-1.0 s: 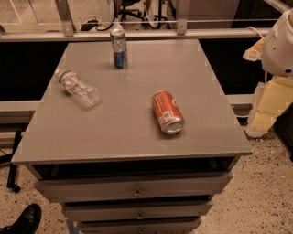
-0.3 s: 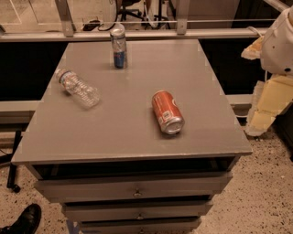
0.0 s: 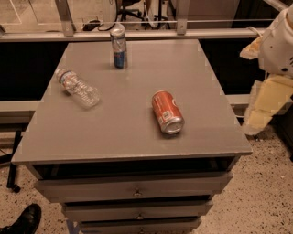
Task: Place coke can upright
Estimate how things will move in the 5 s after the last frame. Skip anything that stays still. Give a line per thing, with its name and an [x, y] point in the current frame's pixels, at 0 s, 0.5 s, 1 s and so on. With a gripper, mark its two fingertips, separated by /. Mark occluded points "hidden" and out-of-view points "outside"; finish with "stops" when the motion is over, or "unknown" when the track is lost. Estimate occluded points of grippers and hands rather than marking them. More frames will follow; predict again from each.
red coke can: [168, 112] [168, 112] [168, 112] [168, 112] [168, 112] [168, 112] [168, 112] [167, 112] [164, 113] [167, 109] [168, 90]
robot gripper: [249, 131]/[241, 54] [204, 120]/[220, 57] [169, 107]/[201, 62] [153, 106]/[196, 71] [137, 105]/[192, 80] [130, 112]/[191, 90] [128, 115]/[188, 96] [138, 118]/[183, 101] [147, 116]/[176, 102] [150, 112]/[177, 97] [151, 93]/[174, 79]

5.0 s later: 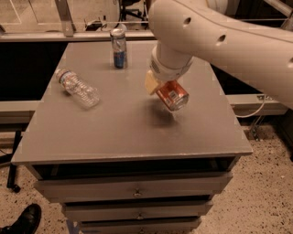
red coke can: [168, 90] [159, 68] [156, 62] [163, 64] [153, 61] [155, 64] [154, 70] [154, 76] [154, 84] [155, 86] [156, 88]
robot gripper: [151, 93]/[174, 79] [138, 66]/[156, 52] [136, 56]/[149, 46] [146, 57]/[158, 46] [136, 57]/[147, 44] [138, 60]/[150, 47] [139, 66]/[152, 53] [140, 73]/[152, 60] [140, 83]/[152, 67] [141, 86]/[152, 69] [141, 90]/[153, 71]

